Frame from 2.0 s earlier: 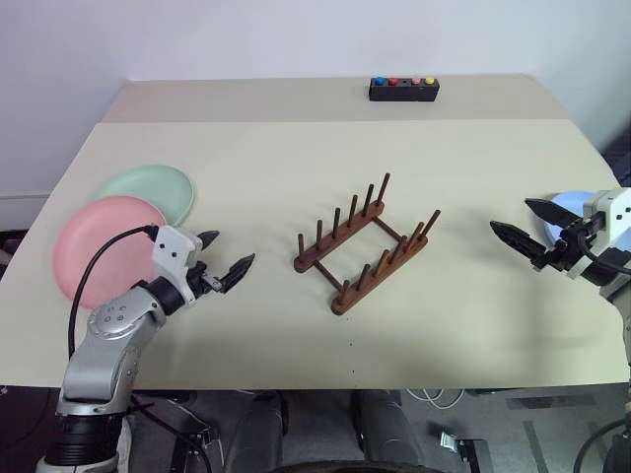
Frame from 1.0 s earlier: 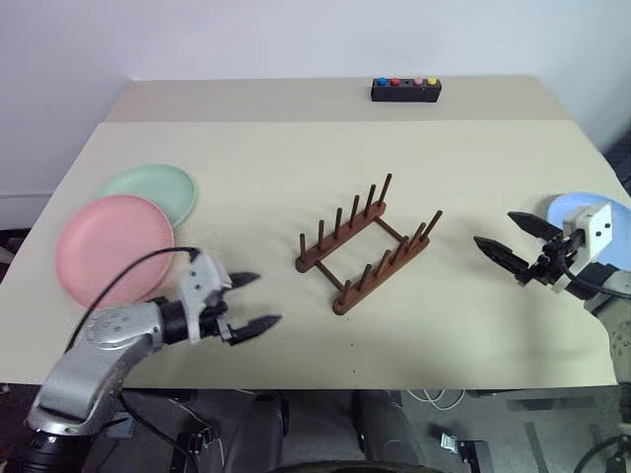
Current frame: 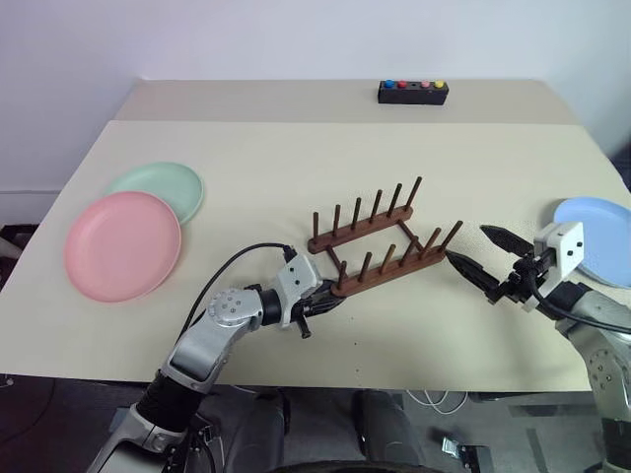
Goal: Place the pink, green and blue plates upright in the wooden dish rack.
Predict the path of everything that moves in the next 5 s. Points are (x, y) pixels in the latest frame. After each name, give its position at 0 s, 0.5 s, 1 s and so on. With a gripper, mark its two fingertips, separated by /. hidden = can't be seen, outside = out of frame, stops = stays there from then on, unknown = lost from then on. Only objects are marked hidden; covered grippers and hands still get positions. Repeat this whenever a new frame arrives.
wooden dish rack: (381, 242) (375, 231) (407, 243) (403, 244) (403, 244) (403, 241) (403, 226) (404, 220) stops
left gripper: (338, 283)/(346, 298) (324, 262)/(331, 280) (348, 264)/(351, 283) (339, 260)/(343, 285) (320, 265)/(325, 297) (342, 287)/(345, 299) (344, 259)/(349, 270) (339, 249)/(345, 260) (334, 246)/(340, 257) (325, 246)/(331, 256) (347, 263)/(351, 275)
right gripper: (445, 250)/(479, 227) (467, 268)/(503, 244) (474, 284)/(513, 261) (473, 282)/(508, 259) (475, 293)/(493, 280) (453, 291)/(457, 287) (441, 271)/(445, 268) (443, 260)/(447, 257) (443, 259)/(447, 256) (444, 260)/(448, 257) (448, 270)/(451, 266)

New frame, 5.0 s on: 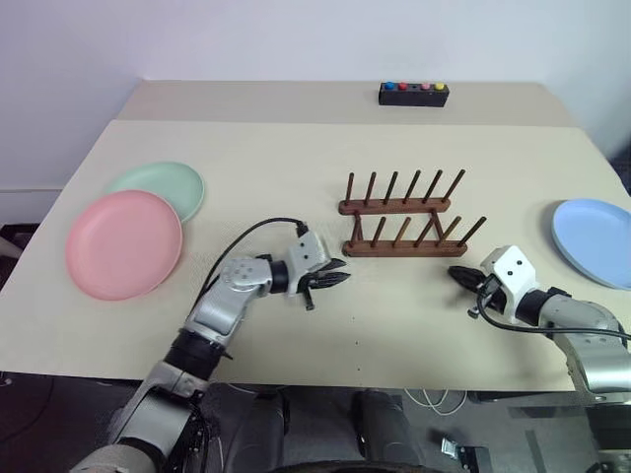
pink plate: (121, 246) (121, 246) (121, 246) (121, 246) (121, 246) (121, 246) (139, 246) (209, 154) (278, 107) (296, 101) (318, 92)
left gripper: (347, 263)/(351, 275) (339, 241)/(345, 251) (235, 240)/(242, 242) (131, 238)/(139, 232) (53, 246)/(63, 235) (79, 268)/(86, 263) (79, 259)/(84, 255) (139, 156)/(145, 152) (204, 101)/(211, 97) (199, 93)/(212, 85) (167, 76)/(196, 60)
right gripper: (448, 270)/(451, 266) (446, 269)/(449, 266) (424, 274)/(430, 259) (403, 278)/(412, 253) (385, 282)/(395, 247) (382, 281)/(392, 246) (382, 282)/(392, 246) (349, 238)/(360, 197) (312, 205)/(320, 164) (308, 197)/(312, 162) (320, 183)/(321, 159)

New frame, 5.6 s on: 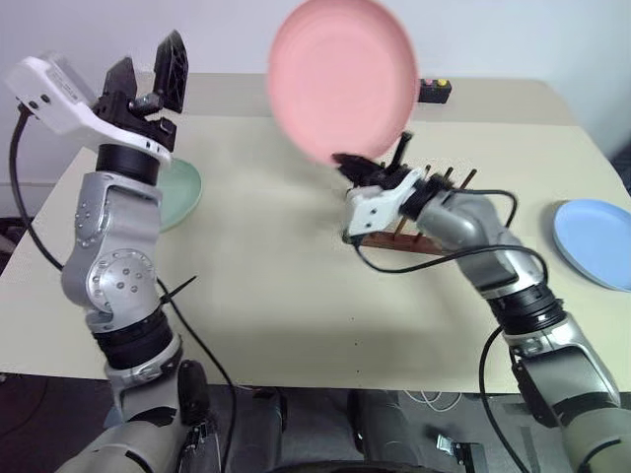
pink plate: (343, 81) (424, 83) (472, 115) (484, 132) (488, 145) (485, 166) (481, 184) stops
green plate: (150, 196) (150, 196) (150, 196) (150, 196) (150, 196) (150, 196) (150, 196) (150, 196) (150, 196) (151, 196) (163, 179)
left gripper: (129, 56)/(175, 30) (221, 158)/(263, 173) (296, 235)/(323, 271) (304, 244)/(329, 282) (306, 248)/(330, 286) (304, 249)/(329, 287) (300, 247)/(326, 284) (234, 216)/(269, 239) (123, 192)/(166, 189) (91, 223)/(118, 211) (107, 201)/(113, 197)
right gripper: (334, 166)/(332, 156) (410, 139)/(413, 133) (467, 140)/(475, 138) (483, 145)/(492, 143) (489, 151)/(498, 149) (492, 152)/(507, 151) (513, 118)/(547, 112) (466, 131)/(505, 99) (346, 224)/(368, 165) (334, 238)/(353, 181) (337, 235)/(356, 180)

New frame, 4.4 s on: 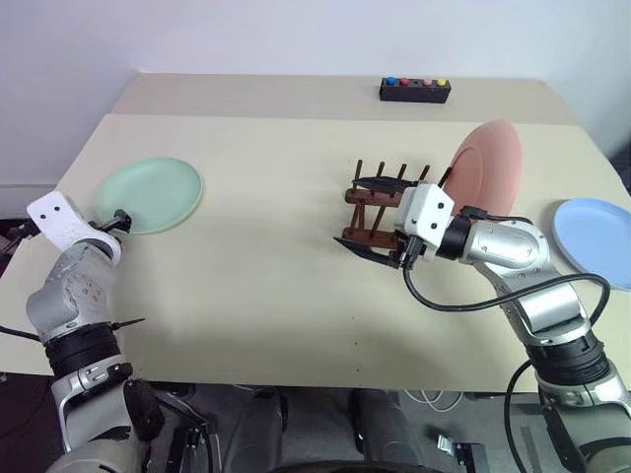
green plate: (150, 196) (156, 194) (190, 120) (267, 97) (325, 89) (339, 93) (340, 95) (402, 30) (410, 88) (432, 114) (428, 135)
left gripper: (89, 225)/(120, 210) (103, 219)/(109, 215) (123, 130)/(129, 126) (193, 97)/(201, 93) (248, 79)/(256, 76) (253, 72)/(268, 65) (204, 40)/(257, 17) (147, 91)/(204, 93) (272, 210)/(305, 239) (288, 227)/(317, 261) (293, 231)/(321, 265)
right gripper: (333, 237)/(352, 180) (337, 239)/(356, 184) (334, 220)/(354, 162) (327, 202)/(342, 149) (327, 186)/(334, 142) (331, 180)/(328, 168) (331, 180)/(328, 168) (366, 104)/(372, 97) (401, 114)/(410, 112) (426, 122)/(434, 122) (424, 132)/(435, 132)

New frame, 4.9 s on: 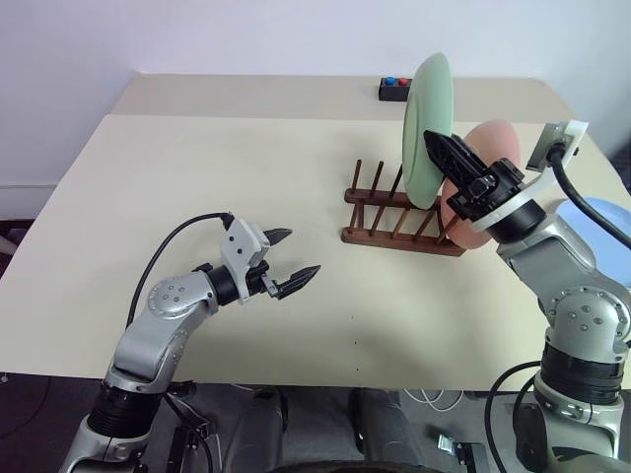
green plate: (428, 131) (428, 149) (429, 167) (429, 178) stops
blue plate: (604, 242) (604, 242) (604, 242) (604, 242) (604, 242) (604, 242) (600, 238) (599, 239) (617, 97) (435, 40) (370, 90)
left gripper: (293, 231)/(321, 265) (293, 232)/(321, 267) (294, 233)/(321, 268) (295, 233)/(323, 269) (302, 233)/(328, 269) (308, 233)/(334, 268) (308, 233)/(334, 268) stops
right gripper: (424, 131)/(433, 131) (423, 133)/(442, 133) (422, 136)/(450, 136) (434, 142)/(471, 138) (495, 172)/(540, 161) (556, 202)/(609, 185) (536, 242)/(573, 228) (542, 243)/(554, 233) (560, 118)/(569, 109) (403, 61)/(424, 53) (361, 85)/(380, 86)

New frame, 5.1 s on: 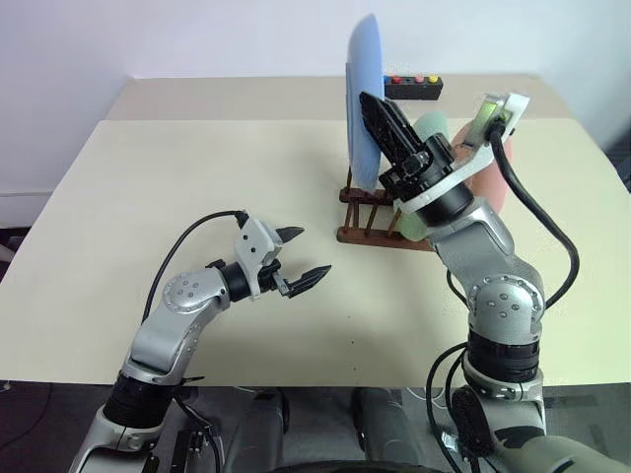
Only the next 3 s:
blue plate: (366, 103) (366, 138) (368, 164) (369, 170) stops
left gripper: (305, 229)/(331, 265) (301, 228)/(328, 263) (300, 228)/(327, 263) (300, 228)/(327, 263) (284, 216)/(314, 248) (250, 214)/(282, 241) (246, 228)/(278, 252)
right gripper: (361, 93)/(379, 96) (362, 116)/(379, 120) (356, 109)/(381, 121) (352, 121)/(386, 115) (453, 73)/(511, 33) (523, 191)/(572, 179) (518, 227)/(559, 221)

